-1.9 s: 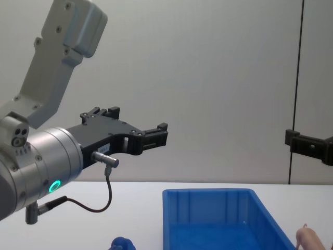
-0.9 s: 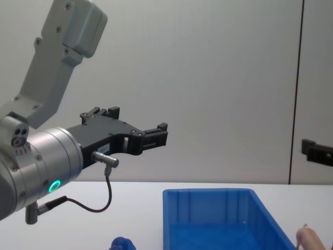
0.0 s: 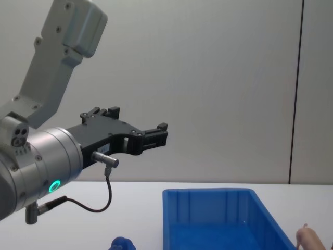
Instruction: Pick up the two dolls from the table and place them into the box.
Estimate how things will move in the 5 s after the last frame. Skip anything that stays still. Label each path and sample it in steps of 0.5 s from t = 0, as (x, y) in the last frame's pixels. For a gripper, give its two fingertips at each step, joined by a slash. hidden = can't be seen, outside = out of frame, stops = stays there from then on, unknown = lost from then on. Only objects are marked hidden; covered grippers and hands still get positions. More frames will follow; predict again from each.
brown toy lion: hidden hidden hidden hidden (325, 172) (296, 158) (260, 174) (243, 248) (250, 249) stops
right gripper: outside outside outside outside (317, 172)/(330, 169) (288, 158)/(302, 154) (247, 156)/(267, 151) (217, 190)/(249, 180) (235, 193)/(274, 182) (277, 202)/(317, 192) (295, 222)/(332, 211)

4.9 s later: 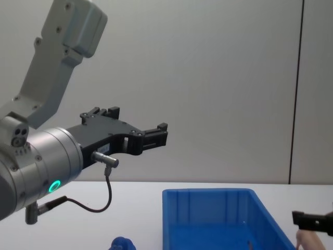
pink toy pig: (312, 244) (312, 244) (312, 244) (304, 224) (296, 203) (289, 183) (257, 208) (232, 228) stops
left gripper: (116, 111)/(163, 127) (116, 111)/(163, 127) (116, 111)/(163, 127) (116, 111)/(163, 127) (116, 111)/(163, 127) (116, 111)/(163, 127) (116, 111)/(163, 127) (116, 111)/(163, 127) (116, 111)/(163, 127) (115, 113)/(162, 130) (110, 123)/(157, 142)
right gripper: (296, 218)/(332, 207) (292, 237)/(332, 226) (292, 249)/(326, 239) (289, 230)/(317, 220) (285, 210)/(309, 201) (281, 190)/(300, 183) (247, 188)/(272, 178) (222, 186)/(253, 174) (240, 184)/(277, 171) (268, 187)/(305, 173) (278, 188)/(316, 174)

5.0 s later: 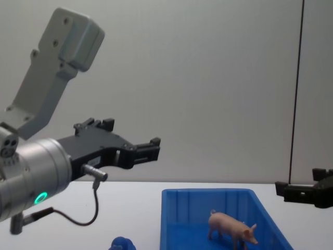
blue toy figure: (122, 247) (122, 247) (122, 247) hidden (122, 247) (122, 247) (118, 245) (115, 236) (123, 203) (158, 188) (208, 219)
left gripper: (110, 123)/(157, 142) (99, 157)/(143, 177) (99, 188)/(139, 208) (102, 214)/(139, 235) (104, 226)/(138, 247) (103, 232)/(133, 249) (109, 232)/(131, 248) (116, 225)/(127, 235) (124, 191)/(134, 199) (158, 153)/(171, 163) (181, 130)/(207, 147)

